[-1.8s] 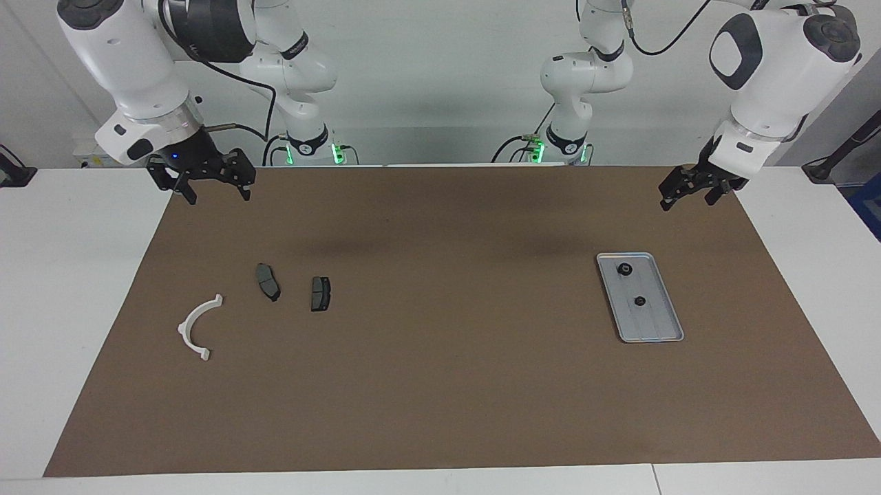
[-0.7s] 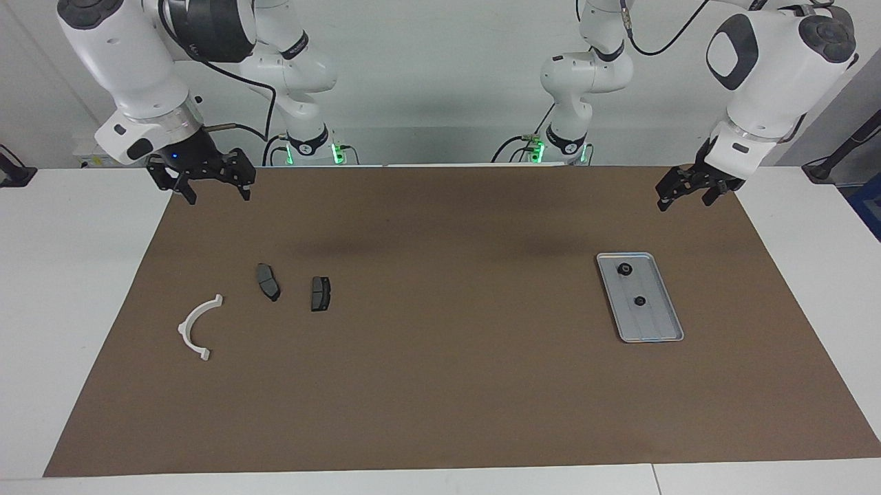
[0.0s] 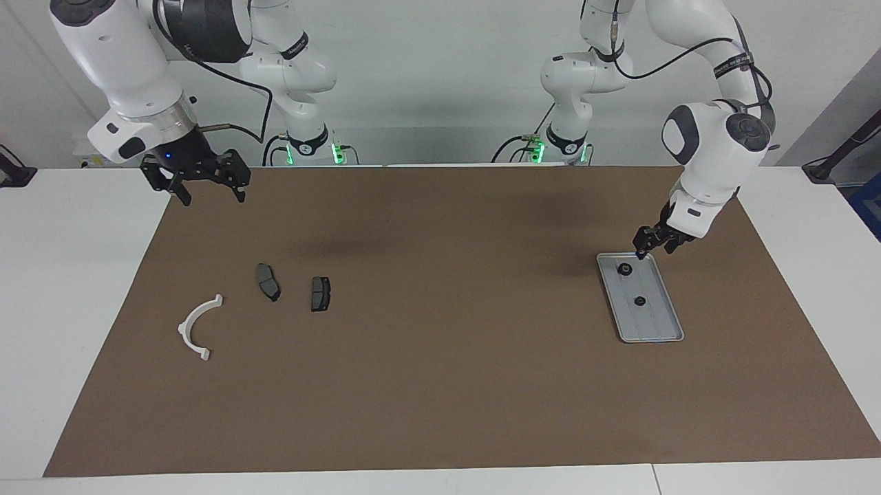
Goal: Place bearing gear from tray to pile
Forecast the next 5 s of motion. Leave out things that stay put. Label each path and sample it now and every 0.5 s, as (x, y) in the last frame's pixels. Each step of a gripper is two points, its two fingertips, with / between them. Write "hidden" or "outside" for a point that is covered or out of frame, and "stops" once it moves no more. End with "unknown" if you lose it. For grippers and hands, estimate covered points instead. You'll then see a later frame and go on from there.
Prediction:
larger black bearing gear: (624, 268) (624, 268) (624, 268) (624, 268) (622, 269) (617, 273) (588, 276) (538, 278) (508, 280) (487, 282) (475, 285)
robot's left gripper: (642, 256)/(669, 250) (629, 264)/(653, 259) (621, 272)/(644, 267) (616, 274)/(636, 270) (621, 273)/(633, 270) (625, 277)/(637, 273) (587, 281)/(598, 276) (536, 278)/(547, 272) (512, 284)/(523, 277) (489, 286)/(499, 278) (475, 291)/(485, 284)
robot's right gripper: (189, 201)/(239, 198) (186, 203)/(237, 201) (186, 204)/(236, 202) (184, 204)/(234, 203) (185, 204)/(235, 203) (179, 204)/(229, 203) (180, 207)/(230, 206) (176, 210)/(225, 209) stops

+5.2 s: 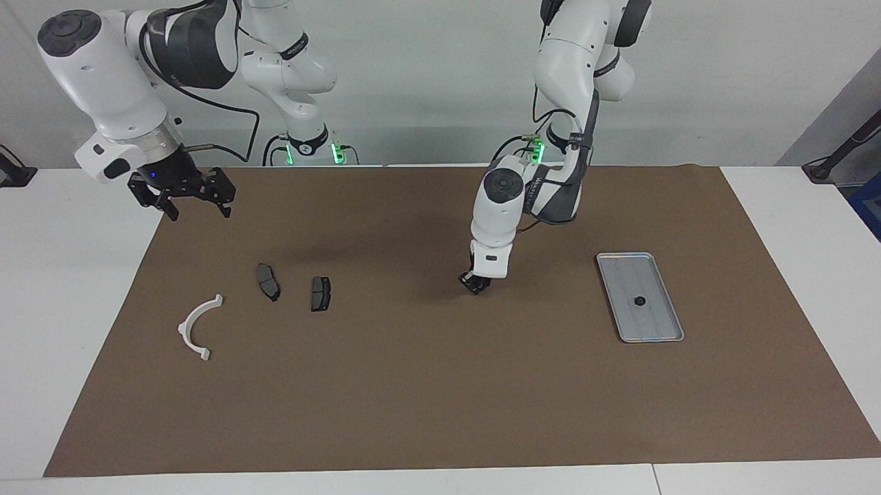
robot's left gripper: (476, 292)/(485, 284) (475, 292)/(485, 285) (475, 293)/(486, 285) (488, 294)/(514, 273) (579, 284)/(608, 270) (636, 289)/(654, 283) (631, 296)/(648, 291) (633, 299)/(649, 294) stops
robot's right gripper: (176, 217)/(225, 214) (176, 217)/(225, 214) (176, 217)/(225, 214) (176, 218)/(225, 215) (189, 236)/(234, 233) (272, 282)/(320, 282) (406, 256)/(450, 262) (466, 256)/(507, 261) (471, 266)/(511, 269) (463, 265)/(501, 266) (461, 270)/(498, 271)

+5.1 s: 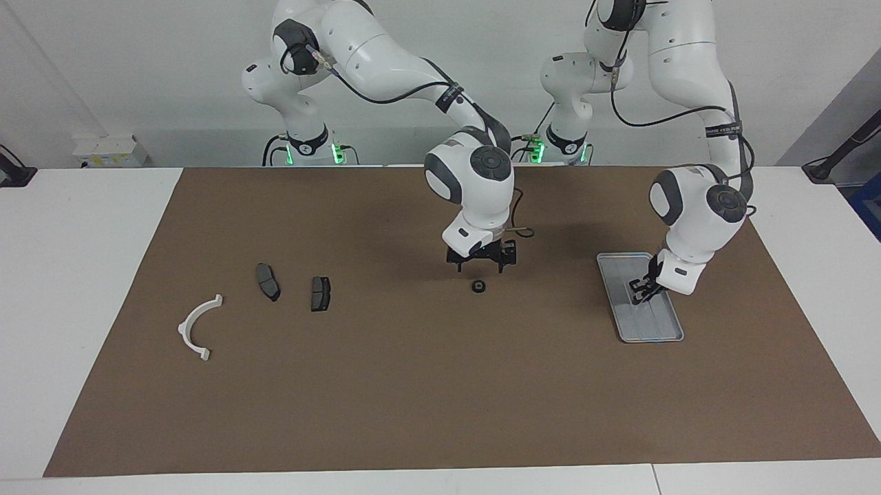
larger black bearing gear: (478, 286) (478, 286) (478, 286) (478, 286) (477, 286) (472, 284) (427, 287) (299, 299) (252, 302) (244, 303) (249, 307)
smaller black bearing gear: (636, 300) (643, 297) (643, 297) (641, 297) (640, 297) (639, 297) (623, 298) (549, 296) (483, 290) (458, 290) (461, 290)
robot's left gripper: (640, 300)/(648, 297) (645, 299)/(653, 296) (644, 299)/(652, 296) (643, 299)/(651, 296) (642, 298)/(650, 295) (642, 298)/(650, 296) (629, 301)/(636, 297) (553, 300)/(560, 295) (469, 293)/(476, 289) (463, 294)/(469, 289) (461, 295)/(473, 286)
robot's right gripper: (461, 271)/(498, 272) (459, 275)/(496, 277) (455, 283)/(493, 283) (460, 284)/(496, 284) (468, 287)/(486, 287) (467, 286)/(480, 286) (423, 291)/(439, 291) (286, 299)/(303, 296) (240, 303)/(257, 300) stops

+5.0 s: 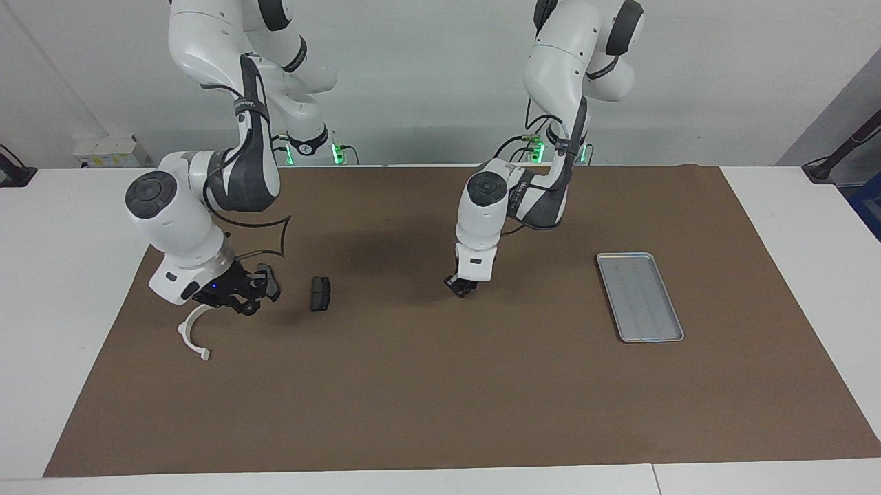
larger black bearing gear: (249, 307) (253, 316) (256, 322) (259, 325) stops
robot's left gripper: (462, 295)/(472, 287) (484, 295)/(509, 271) (618, 243)/(646, 222) (645, 226)/(676, 208) (656, 224)/(687, 207) (665, 220)/(697, 204) (667, 218)/(699, 203) (676, 218)/(710, 204) (682, 218)/(721, 210) (682, 226)/(721, 219) (680, 226)/(721, 220)
robot's right gripper: (239, 309)/(255, 305) (244, 317)/(259, 314) (249, 326)/(264, 322) (252, 329)/(267, 326) (246, 329)/(272, 323) (252, 326)/(282, 320) (330, 289)/(362, 288) (359, 280)/(391, 281) (402, 273)/(433, 275) (454, 270)/(483, 269) (459, 281)/(486, 280)

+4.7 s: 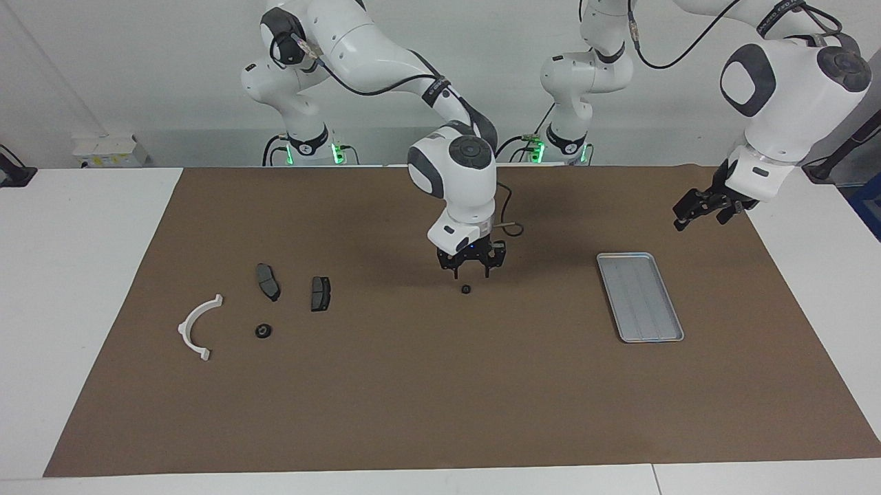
smaller black bearing gear: (465, 289) (465, 289) (465, 289) (465, 289) (417, 297) (351, 303) (278, 307) (276, 315) (284, 324) (292, 330) (298, 331)
robot's right gripper: (457, 277)/(485, 276) (459, 282)/(486, 281) (454, 285)/(480, 284) (458, 288)/(472, 288) (449, 290)/(458, 290) (335, 299)/(346, 298) (268, 305)/(278, 303) (272, 314)/(282, 311) (279, 323)/(289, 321) (288, 330)/(297, 328) (293, 330)/(302, 328)

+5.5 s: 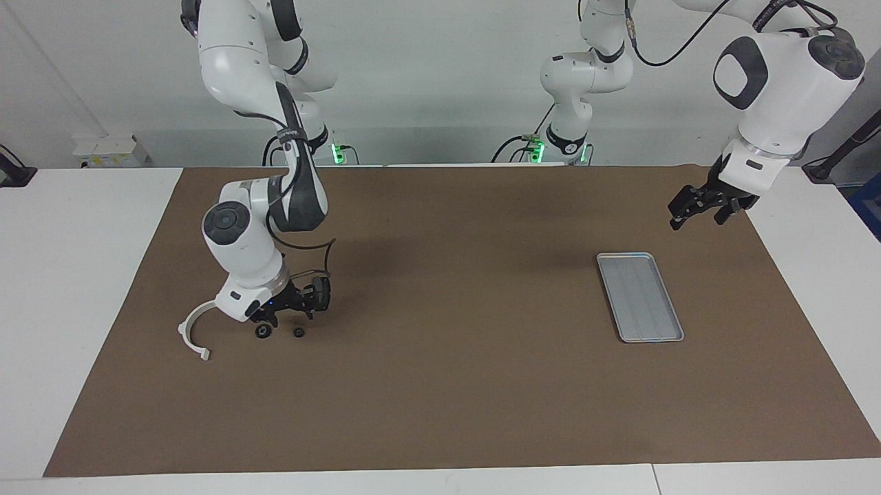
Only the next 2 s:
robot's right gripper: (278, 325)/(308, 318) (219, 302)/(268, 294) (173, 205)/(229, 199) (185, 191)/(236, 186) (187, 191)/(237, 188)

